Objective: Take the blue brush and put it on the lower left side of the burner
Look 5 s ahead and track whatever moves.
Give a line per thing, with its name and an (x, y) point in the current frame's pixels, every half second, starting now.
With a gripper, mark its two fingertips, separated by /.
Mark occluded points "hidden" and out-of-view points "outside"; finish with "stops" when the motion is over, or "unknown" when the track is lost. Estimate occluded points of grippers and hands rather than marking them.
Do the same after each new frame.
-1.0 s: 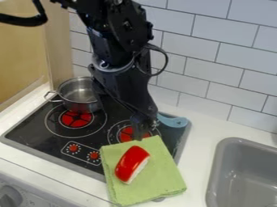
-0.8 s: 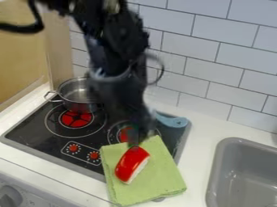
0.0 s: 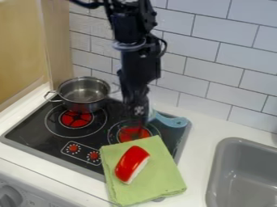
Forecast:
blue brush: (161, 118) (161, 118) (161, 118) (161, 118) (166, 120) (165, 123) (165, 124) (167, 115) (169, 101) (124, 95) (74, 103)
black robot gripper: (139, 126)/(130, 109) (138, 113)/(141, 96) (138, 108)/(146, 92) (142, 121)/(151, 105) (149, 130)/(157, 115) (150, 132)/(157, 117) (150, 132)/(158, 118) (149, 125)/(156, 113) (148, 112)/(155, 103) (103, 109)/(112, 100) (52, 120)/(63, 110)

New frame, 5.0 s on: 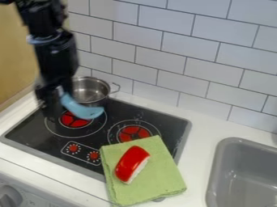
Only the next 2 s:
blue brush: (74, 103) (41, 123) (34, 130) (39, 131) (39, 131)
black robot gripper: (52, 120)/(63, 110) (19, 138)/(31, 128) (15, 143)/(26, 134) (17, 141)/(34, 124) (22, 137)/(39, 118)

